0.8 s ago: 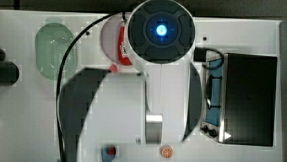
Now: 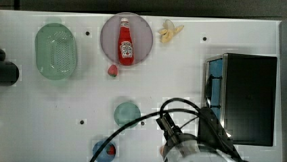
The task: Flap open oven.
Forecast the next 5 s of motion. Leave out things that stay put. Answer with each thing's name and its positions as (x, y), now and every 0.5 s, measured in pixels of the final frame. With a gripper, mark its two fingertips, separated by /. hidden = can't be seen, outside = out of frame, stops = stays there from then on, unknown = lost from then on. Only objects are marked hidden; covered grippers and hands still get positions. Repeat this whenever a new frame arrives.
blue oven door with black handle: (214, 92) (214, 92) (214, 92) (214, 92) (214, 92) (214, 92) (214, 92) (204, 91) (195, 90) (191, 90) (190, 90)
gripper: (180, 145)/(167, 123) (171, 127)/(165, 118) (199, 105)/(191, 99) (233, 97)/(224, 95) (228, 104)/(221, 103) (222, 99)/(215, 98) (222, 97)/(214, 98) (210, 93)/(203, 93) (183, 91)/(177, 92) (174, 94)/(169, 95) (172, 90)/(166, 89)

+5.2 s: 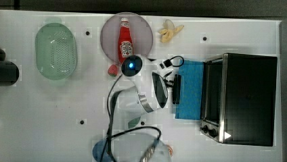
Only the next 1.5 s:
gripper: (168, 85)/(162, 83) (155, 70)/(148, 65) (176, 82)/(167, 73) (163, 83)/(156, 74)

